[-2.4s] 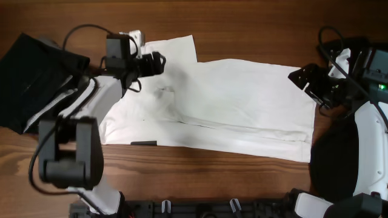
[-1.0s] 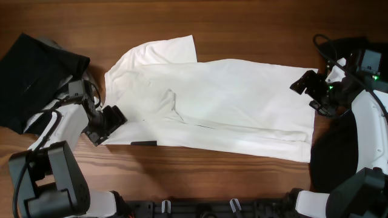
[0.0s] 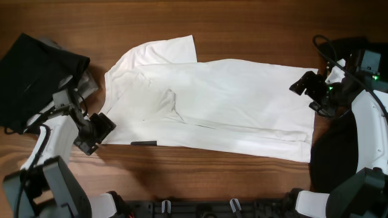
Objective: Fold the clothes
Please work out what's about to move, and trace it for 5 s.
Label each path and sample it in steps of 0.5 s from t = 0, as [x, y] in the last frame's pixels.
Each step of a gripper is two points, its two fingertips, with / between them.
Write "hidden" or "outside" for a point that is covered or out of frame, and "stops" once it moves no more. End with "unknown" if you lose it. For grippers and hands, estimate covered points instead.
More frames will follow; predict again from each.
white t-shirt: [207, 104] [202, 106] [198, 107] stops
robot's left gripper: [98, 145]/[113, 129] [102, 138]/[102, 138] [89, 154]/[94, 146] [82, 152]/[93, 137] [101, 114]/[118, 104] [121, 103]/[140, 97] [117, 59]/[140, 55] [138, 25]/[160, 22] [151, 35]/[171, 33] [164, 43]/[180, 43] [167, 44]/[174, 44]
robot's right gripper: [291, 89]/[310, 105] [291, 90]/[310, 105] [291, 90]/[310, 105] [293, 84]/[312, 99] [290, 72]/[307, 87] [287, 71]/[303, 85] [290, 65]/[306, 78] [293, 65]/[311, 77] [295, 73]/[316, 86] stops

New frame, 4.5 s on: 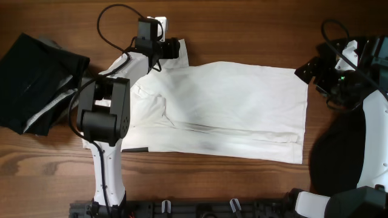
robot's left gripper: [164, 43]/[180, 43] [167, 44]/[174, 44] [161, 43]/[173, 45] [159, 47]/[159, 47] [153, 35]/[174, 38] [167, 42]/[181, 45] [166, 45]/[166, 45] [166, 40]/[185, 44] [175, 41]/[188, 44] [169, 44]/[169, 44] [149, 21]/[149, 21]
robot's right gripper: [295, 74]/[317, 88] [295, 75]/[317, 89] [295, 75]/[317, 89] [296, 73]/[318, 87] [297, 72]/[319, 86] [298, 73]/[320, 87] [299, 73]/[321, 87] [299, 73]/[321, 87] [298, 74]/[321, 88] [299, 73]/[321, 86] [302, 62]/[327, 73]

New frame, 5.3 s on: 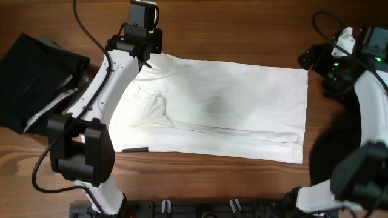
white t-shirt: [198, 109] [198, 109] [198, 112] [198, 116] [196, 123] [191, 126] stops
robot's left gripper: [146, 36]/[146, 36] [141, 47]/[141, 47] [139, 47]/[139, 47] [124, 49]/[124, 49] [108, 80]/[108, 80] [97, 101]/[97, 101] [92, 115]/[108, 112] [101, 94]/[119, 89] [96, 74]/[108, 69] [106, 81]/[116, 79] [110, 85]/[110, 85]
robot's right gripper: [299, 59]/[321, 69] [295, 67]/[311, 77] [303, 74]/[303, 74] [314, 66]/[314, 66] [319, 103]/[319, 103] [319, 123]/[319, 123] [310, 120]/[322, 128] [292, 87]/[304, 95] [292, 93]/[305, 102] [295, 92]/[309, 102] [298, 95]/[314, 106]

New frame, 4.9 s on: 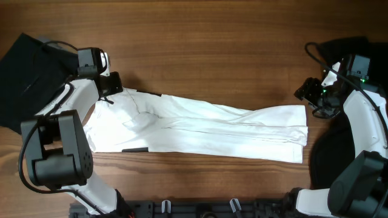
white t-shirt: [190, 127] [190, 127] [190, 127] [190, 127] [190, 127] [190, 127] [190, 127] [192, 126] [198, 122] [204, 119] [204, 119]
robot's left gripper: [112, 84]/[112, 84] [106, 85]/[106, 85] [104, 84]/[104, 84] [98, 81]/[112, 77] [111, 82]/[114, 81] [108, 82]/[108, 82] [109, 85]/[109, 85] [109, 85]/[109, 85] [104, 77]/[104, 77] [107, 85]/[118, 81] [107, 80]/[119, 76]
robot's right gripper: [297, 93]/[312, 104] [291, 106]/[305, 116] [293, 110]/[293, 110] [292, 104]/[302, 112] [288, 102]/[306, 117] [289, 104]/[302, 113] [294, 113]/[295, 113] [302, 106]/[302, 106] [314, 84]/[319, 89] [307, 85]/[317, 98] [315, 71]/[329, 82]

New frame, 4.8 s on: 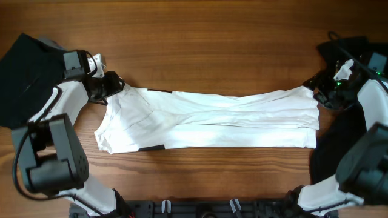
robot's left gripper: [114, 87]/[123, 83] [90, 85]/[109, 80] [102, 120]/[119, 112] [110, 123]/[122, 117] [115, 110]/[126, 106] [147, 112]/[158, 111] [147, 110]/[156, 110] [148, 114]/[158, 113] [140, 114]/[154, 111] [142, 117]/[147, 115] [140, 110]/[140, 110]
robot's right gripper: [305, 83]/[316, 94] [317, 75]/[335, 87] [276, 95]/[295, 105] [262, 101]/[281, 107] [269, 93]/[291, 96] [273, 91]/[299, 97] [280, 98]/[305, 114] [298, 101]/[321, 121] [309, 101]/[333, 121] [311, 101]/[330, 121] [313, 100]/[330, 118]

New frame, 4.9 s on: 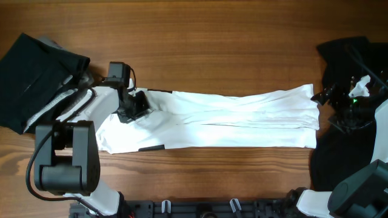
white t-shirt: [204, 119] [181, 117] [179, 118] [178, 118] [178, 118] [178, 118] [174, 118] [171, 117] [166, 118] stops
robot's left gripper: [145, 112]/[145, 112] [107, 109]/[107, 109] [98, 107]/[107, 99] [100, 105]/[112, 96] [103, 111]/[115, 103] [103, 113]/[115, 105] [103, 112]/[115, 104] [103, 111]/[115, 103] [103, 110]/[115, 103] [102, 111]/[115, 102] [109, 113]/[123, 105]
robot's right gripper: [313, 99]/[330, 118] [307, 103]/[326, 123] [280, 107]/[300, 120] [275, 107]/[291, 117] [272, 115]/[273, 116] [289, 108]/[290, 109] [294, 98]/[294, 99] [230, 102]/[231, 102] [188, 113]/[189, 113] [171, 107]/[183, 105] [193, 108]/[199, 109]

